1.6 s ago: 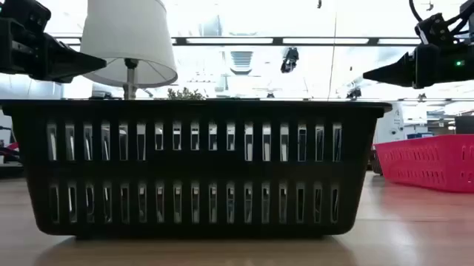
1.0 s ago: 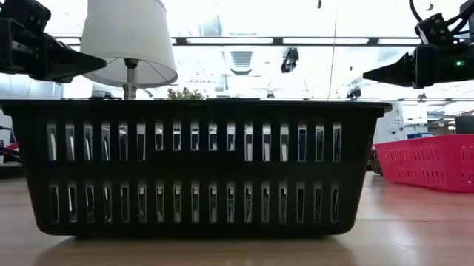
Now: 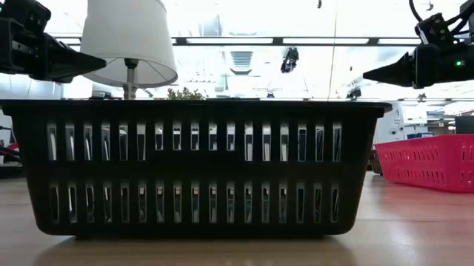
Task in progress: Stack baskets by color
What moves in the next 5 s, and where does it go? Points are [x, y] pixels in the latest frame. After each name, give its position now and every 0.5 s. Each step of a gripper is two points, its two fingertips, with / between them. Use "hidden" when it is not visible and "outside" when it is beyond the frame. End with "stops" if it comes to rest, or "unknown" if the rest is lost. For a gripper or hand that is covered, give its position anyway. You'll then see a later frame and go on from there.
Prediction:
robot's left gripper: [100, 66]/[100, 66] [101, 66]/[101, 66] [101, 66]/[101, 66] [100, 66]/[100, 66] [101, 38]/[101, 38] [100, 24]/[100, 24] [100, 0]/[100, 0] outside outside [105, 4]/[105, 4] [106, 5]/[106, 5]
robot's right gripper: [353, 96]/[353, 96] [353, 96]/[353, 96] [353, 96]/[353, 96] [353, 96]/[353, 96] [353, 95]/[353, 95] [352, 88]/[352, 88] [352, 65]/[352, 65] [347, 56]/[347, 56] [339, 58]/[339, 58] [322, 41]/[322, 41] [300, 57]/[300, 57]

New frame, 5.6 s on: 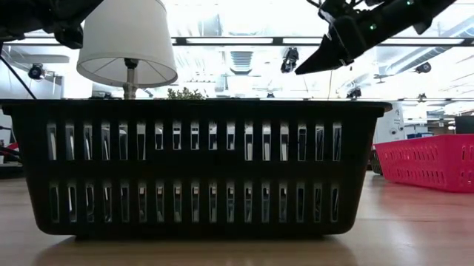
robot's right gripper: [289, 79]/[289, 80] [276, 75]/[277, 77] [224, 94]/[226, 93] [195, 97]/[198, 98] [223, 118]/[214, 111] [232, 135]/[221, 127] [227, 153]/[216, 143] [221, 155]/[211, 146] [220, 153]/[209, 144] [218, 168]/[209, 158] [214, 162]/[206, 155]

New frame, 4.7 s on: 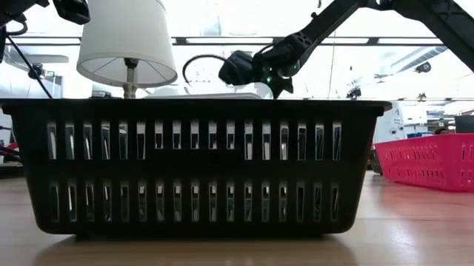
pink slotted basket: hidden hidden [200, 109] [243, 75] [322, 54] [384, 65] [430, 83] [432, 108] [433, 150] [433, 153] [432, 156]
robot's left gripper: outside outside outside outside outside [202, 8]/[202, 8] [213, 3]/[213, 3] [213, 5]/[213, 5] [213, 5]/[213, 5] [221, 14]/[220, 11] [233, 69]/[229, 60]
robot's right gripper: [218, 169]/[209, 159] [208, 155]/[205, 153] [212, 115]/[212, 115] [254, 65]/[254, 65] [333, 37]/[332, 37] [417, 38]/[417, 38] [442, 65]/[442, 65] [443, 78]/[443, 78] [449, 77]/[433, 77] [389, 19]/[381, 23] [370, 14]/[367, 15]

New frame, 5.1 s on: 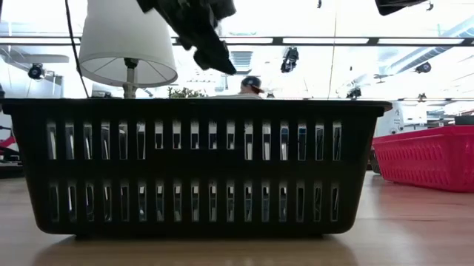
robot's left gripper: [232, 74]/[226, 63] [232, 109]/[228, 98] [227, 101]/[226, 100] [226, 105]/[226, 105] [218, 126]/[218, 126] [205, 143]/[205, 143] [210, 149]/[210, 149] [211, 113]/[211, 113] [167, 122]/[167, 122] [161, 132]/[161, 132] [173, 121]/[173, 121]
robot's right gripper: [372, 15]/[369, 17] [378, 30]/[375, 31] [377, 28]/[374, 29] [377, 27]/[374, 28] [372, 34]/[370, 35] [366, 32]/[363, 33] [366, 33]/[364, 34] [366, 33]/[364, 34] [363, 29]/[360, 30] [362, 29]/[359, 31] [358, 32]/[356, 33]

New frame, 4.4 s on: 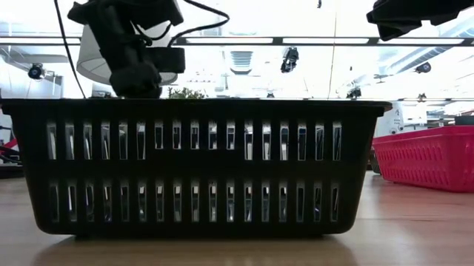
black slotted basket: [195, 167] [195, 167] [195, 167] [195, 167] [195, 167] [195, 167] [195, 167] [231, 124] [296, 74] [351, 66] [390, 120]
robot's left gripper: [162, 134]/[162, 134] [165, 126]/[165, 126] [211, 75]/[211, 75] [210, 35]/[210, 35] [190, 16]/[190, 16] [187, 20]/[187, 20] [186, 21]/[186, 21] [186, 23]/[186, 23] [186, 19]/[186, 19] [186, 17]/[186, 17] [186, 15]/[186, 15]
robot's right gripper: [362, 30]/[359, 31] [361, 30]/[359, 31] [341, 36]/[340, 37] [319, 14]/[318, 15] outside/[272, 3] [229, 86]/[229, 94] [211, 157]/[210, 159] [224, 123]/[224, 123] [297, 47]/[297, 47] [358, 69]/[358, 69] [397, 118]/[397, 118]

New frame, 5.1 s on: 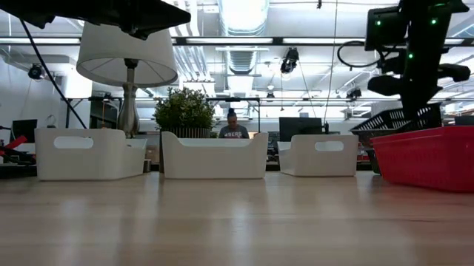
black slotted basket: [398, 131] [402, 140] [406, 149] [407, 153] stops
robot's left gripper: [186, 15]/[186, 15] [187, 15]/[187, 15] [187, 15]/[187, 15] [187, 14]/[187, 14] [187, 14]/[187, 14] [188, 18]/[188, 18] [204, 29]/[204, 29] [124, 95]/[124, 95] [158, 109]/[155, 107] [182, 118]/[179, 124] [177, 137]/[175, 141]
robot's right gripper: [400, 123]/[400, 123] [402, 128]/[405, 127] [393, 120]/[400, 118] [369, 132]/[369, 132] [370, 145]/[370, 145] [362, 109]/[362, 109] [312, 68]/[312, 68] [310, 52]/[310, 52] [307, 43]/[307, 43] stops

